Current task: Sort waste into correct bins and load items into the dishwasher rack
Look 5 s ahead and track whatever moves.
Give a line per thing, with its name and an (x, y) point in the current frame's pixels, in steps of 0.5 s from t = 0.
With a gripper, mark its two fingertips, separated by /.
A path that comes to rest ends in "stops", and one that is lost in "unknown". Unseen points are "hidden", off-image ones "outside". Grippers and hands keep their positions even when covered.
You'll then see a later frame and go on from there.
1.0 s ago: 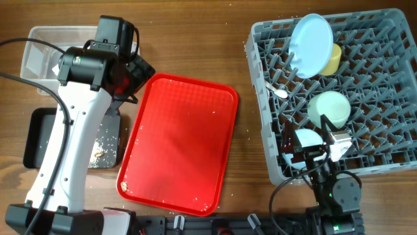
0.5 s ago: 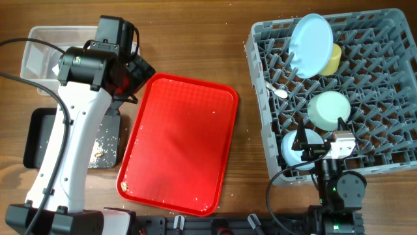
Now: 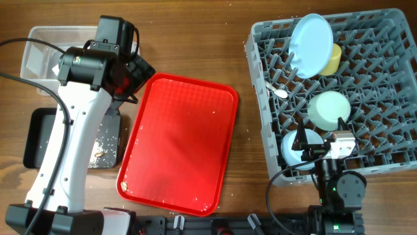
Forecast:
robot's left gripper: (116, 102)/(143, 75) (116, 102)/(143, 75) (117, 90)/(151, 74) (118, 92)/(154, 84) (115, 118)/(152, 122) (111, 128)/(148, 132) (111, 120)/(147, 124) (109, 118)/(145, 122) (110, 124)/(144, 125) stops

